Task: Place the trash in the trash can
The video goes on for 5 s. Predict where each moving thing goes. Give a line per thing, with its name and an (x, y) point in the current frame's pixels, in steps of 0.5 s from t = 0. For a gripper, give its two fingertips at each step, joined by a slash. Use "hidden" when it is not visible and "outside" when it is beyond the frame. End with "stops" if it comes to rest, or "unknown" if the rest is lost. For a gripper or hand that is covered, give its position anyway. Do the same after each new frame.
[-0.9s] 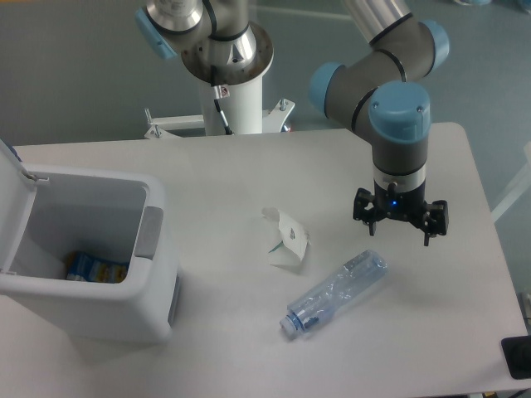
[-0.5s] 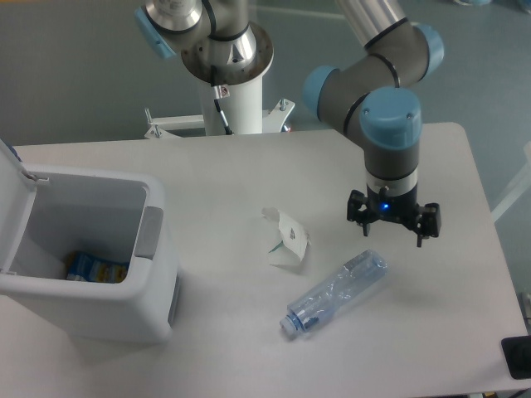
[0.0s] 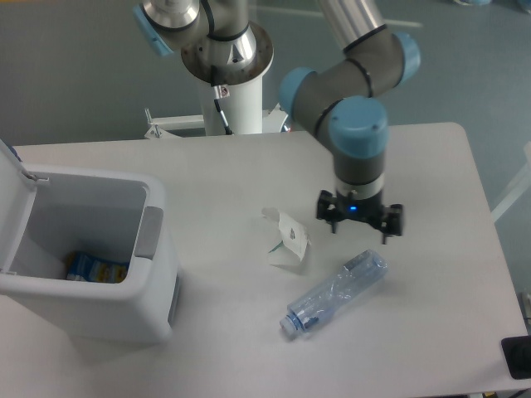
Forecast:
white crumpled wrapper: (288, 240) (288, 240) (288, 240) (281, 240) (257, 242) (220, 243) (133, 242) (107, 245) (110, 250) (112, 254) (112, 254)
gripper: (386, 237)/(340, 228) (328, 227)/(287, 213) (308, 238)/(270, 226) (291, 236)/(291, 236) (279, 241)/(279, 241) (256, 242)/(256, 242) (135, 206)/(123, 201) (161, 225)/(93, 196) (328, 284)/(267, 274) (364, 304)/(310, 291) (328, 310)/(285, 291)

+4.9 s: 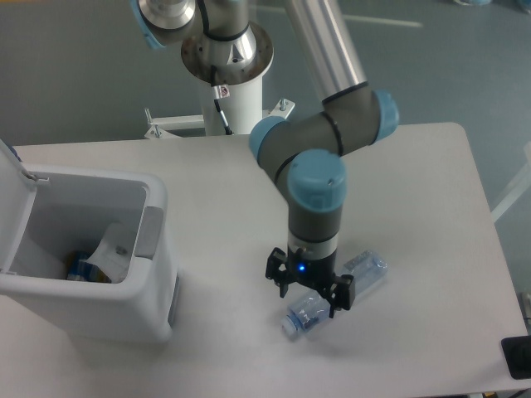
clear plastic bottle: (336, 293) (336, 293) (337, 298) (338, 303) (330, 309) (292, 315) (196, 277) (101, 245) (88, 239) (81, 249) (61, 267)
gripper: (332, 312)/(287, 294) (328, 317)/(288, 297) (325, 321)/(288, 302) (316, 330)/(305, 325) (332, 357)/(319, 355) (296, 350)/(275, 344) (190, 295)/(166, 281) (95, 264)/(70, 247) (87, 268)/(20, 216) (187, 275)/(122, 233) (332, 275)/(270, 248)

